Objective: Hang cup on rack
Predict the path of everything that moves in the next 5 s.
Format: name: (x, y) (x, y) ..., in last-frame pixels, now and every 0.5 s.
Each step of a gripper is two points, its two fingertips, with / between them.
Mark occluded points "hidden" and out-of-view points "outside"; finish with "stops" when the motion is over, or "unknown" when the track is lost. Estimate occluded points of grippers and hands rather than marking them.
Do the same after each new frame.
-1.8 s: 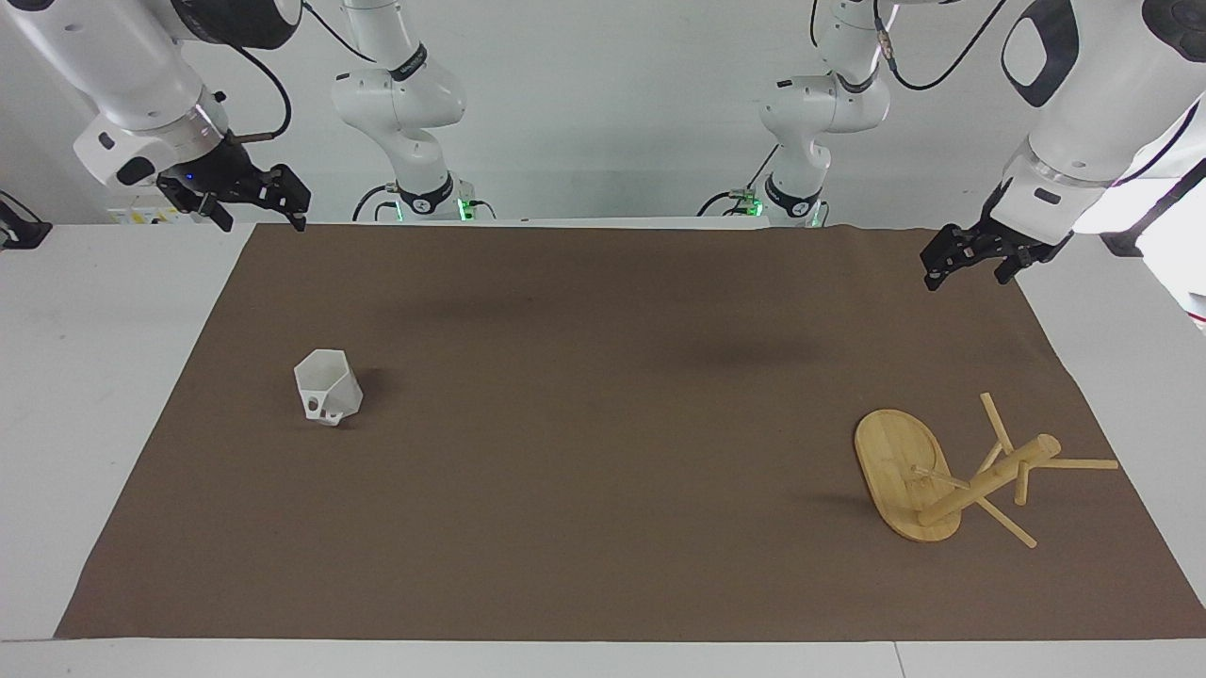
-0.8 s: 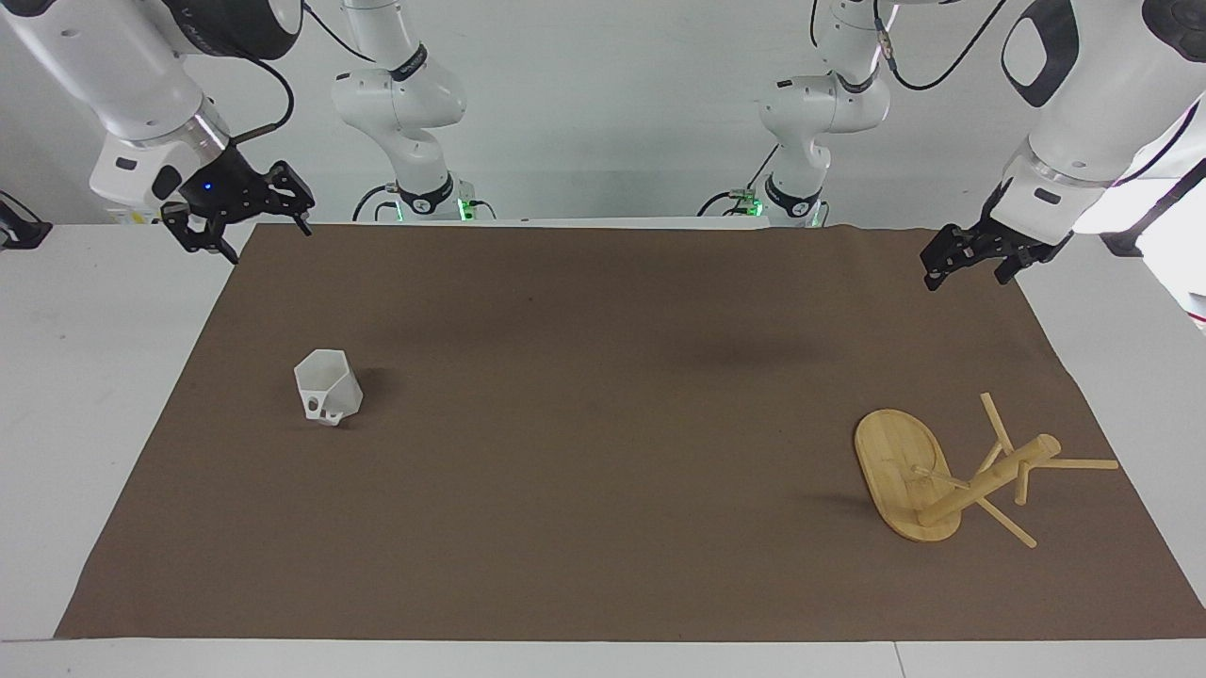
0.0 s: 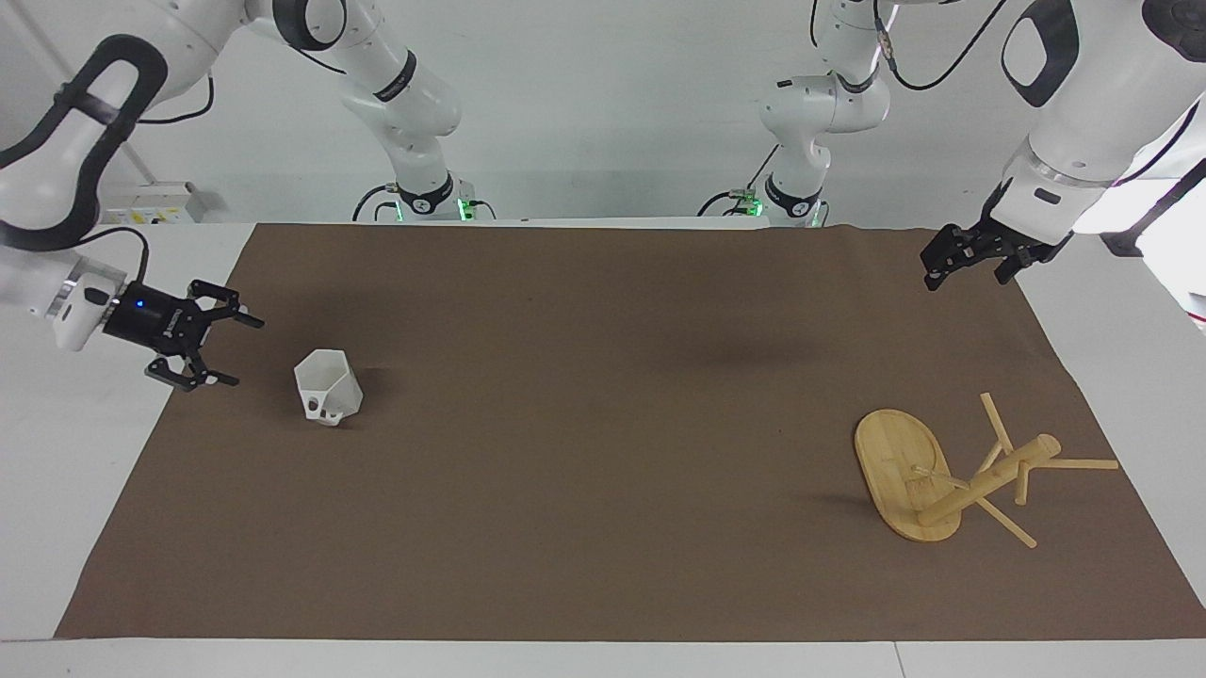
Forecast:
white faceted cup: (328, 386) (328, 386) (328, 386) (328, 386) (328, 386) (330, 384) (335, 379) (411, 384) (518, 387) (623, 383) (697, 358)
robot's left gripper: (936, 283)/(1002, 276) (936, 283)/(1002, 276) (936, 283)/(1002, 276) (936, 283)/(1002, 276) (936, 283)/(1002, 276) (936, 283)/(1002, 276) (936, 283)/(1002, 276) (939, 283)/(1005, 275) (927, 283)/(994, 277) (813, 288)/(880, 285) (734, 309)/(798, 304)
robot's right gripper: (238, 379)/(262, 326) (262, 399)/(278, 352) (287, 412)/(300, 367) (311, 416)/(324, 372) (327, 415)/(339, 371) (338, 410)/(349, 367) (350, 405)/(358, 370) (419, 426)/(425, 389) (554, 409)/(552, 371) (633, 418)/(634, 380) (711, 388)/(717, 352)

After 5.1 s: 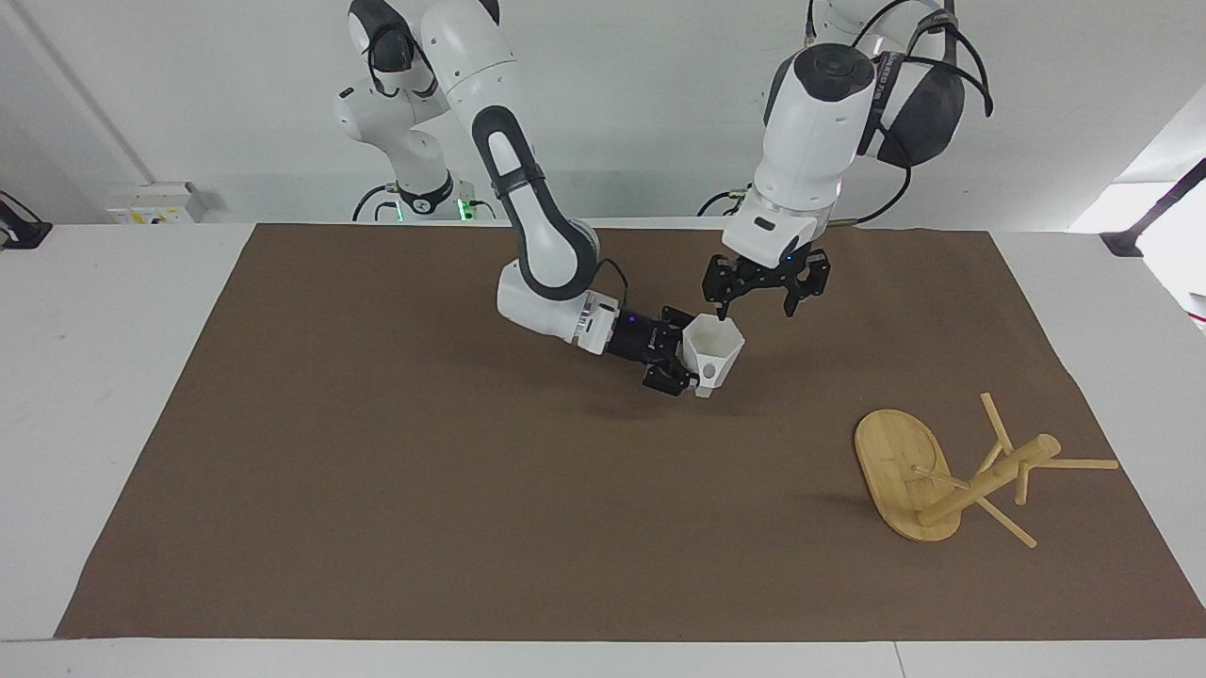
white faceted cup: (710, 352) (705, 358) (703, 360) (704, 367) (716, 390) (753, 398) (801, 400) (825, 419) (850, 443) (866, 462) (879, 470)
robot's left gripper: (725, 317)/(787, 312) (717, 343)/(767, 339) (728, 356)/(735, 355) (731, 360)/(737, 359) (727, 385)/(731, 384) (779, 380)/(782, 380) (819, 378)/(822, 378) (842, 401)/(844, 401) (870, 420)/(873, 420) (882, 440)/(884, 439) (892, 446)/(893, 445)
robot's right gripper: (715, 384)/(720, 349) (708, 389)/(715, 354) (707, 391)/(714, 355) (701, 395)/(711, 351) (654, 428)/(670, 382) (556, 458)/(569, 409) (436, 447)/(449, 392) (341, 373)/(367, 318) (246, 301)/(306, 261) (220, 236)/(290, 226) (218, 226)/(286, 226)

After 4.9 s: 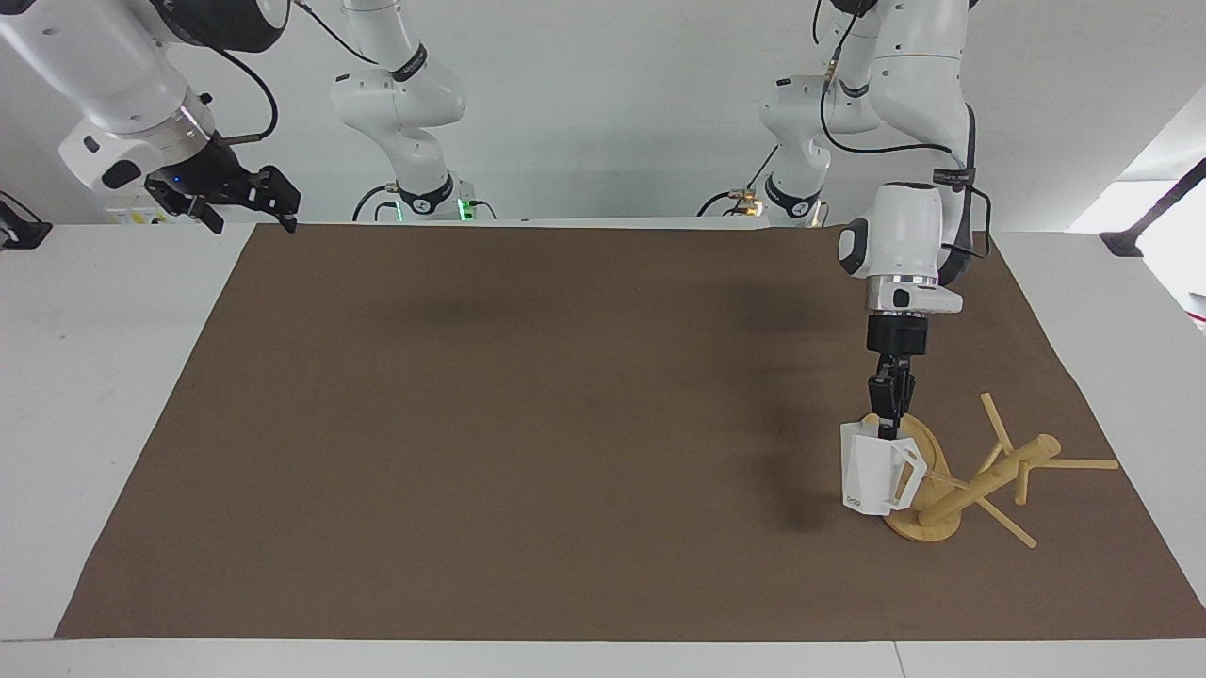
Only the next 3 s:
white faceted cup: (878, 469) (884, 473) (893, 475) (910, 476) (919, 488) stops
robot's left gripper: (891, 445)/(892, 444) (895, 449)/(896, 448) (909, 451)/(911, 450) (924, 451)/(925, 450) (921, 455)/(928, 450) (926, 443)/(940, 430) (905, 372)/(937, 343)
robot's right gripper: (223, 227)/(291, 227) (206, 224)/(272, 226) (191, 220)/(255, 226) (204, 223)/(268, 229) (213, 225)/(277, 231) stops

